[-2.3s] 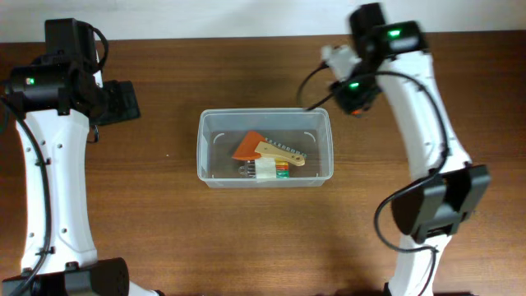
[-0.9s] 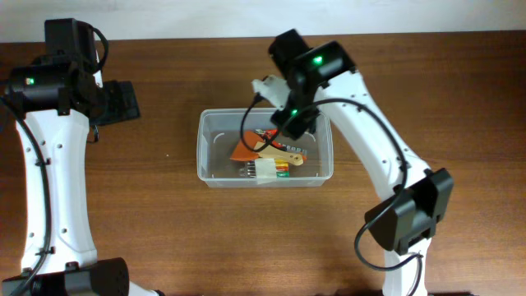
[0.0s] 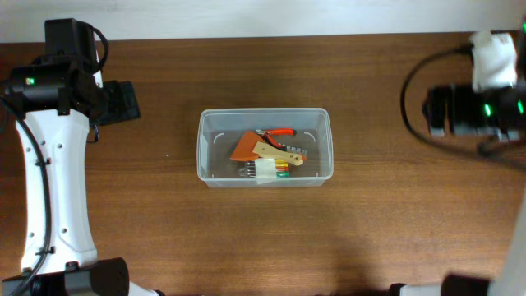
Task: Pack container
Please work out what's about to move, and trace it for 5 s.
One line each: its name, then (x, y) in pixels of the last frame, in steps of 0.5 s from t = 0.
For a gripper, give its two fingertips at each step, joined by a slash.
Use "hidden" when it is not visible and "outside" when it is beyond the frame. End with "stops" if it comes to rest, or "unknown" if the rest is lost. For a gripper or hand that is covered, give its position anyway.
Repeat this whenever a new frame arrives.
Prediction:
robot's right gripper: (424, 116)/(481, 111) (407, 137)/(458, 136) (407, 168)/(462, 163) (404, 186)/(460, 180) (407, 179)/(463, 172) (419, 196)/(489, 186) (397, 176)/(461, 166) (389, 172)/(447, 164) (387, 170)/(443, 164) (385, 171)/(439, 166) (373, 176)/(421, 169)

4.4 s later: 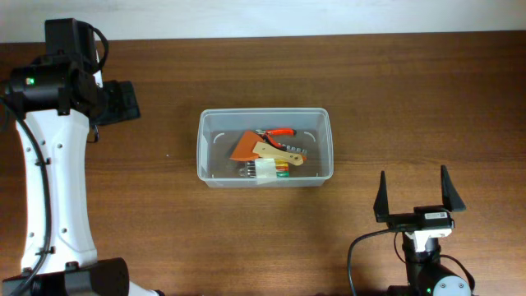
robot's left gripper: (77, 120)/(127, 108) (77, 120)/(127, 108) (77, 120)/(127, 108) (77, 120)/(127, 108) (77, 120)/(127, 108) (77, 120)/(127, 108) (72, 120)/(131, 109) (101, 166)/(153, 157) (114, 177)/(163, 171) (126, 186)/(174, 185) (137, 190)/(182, 192)
robot's right gripper: (385, 171)/(440, 166) (375, 174)/(424, 167) (367, 184)/(412, 176) stops

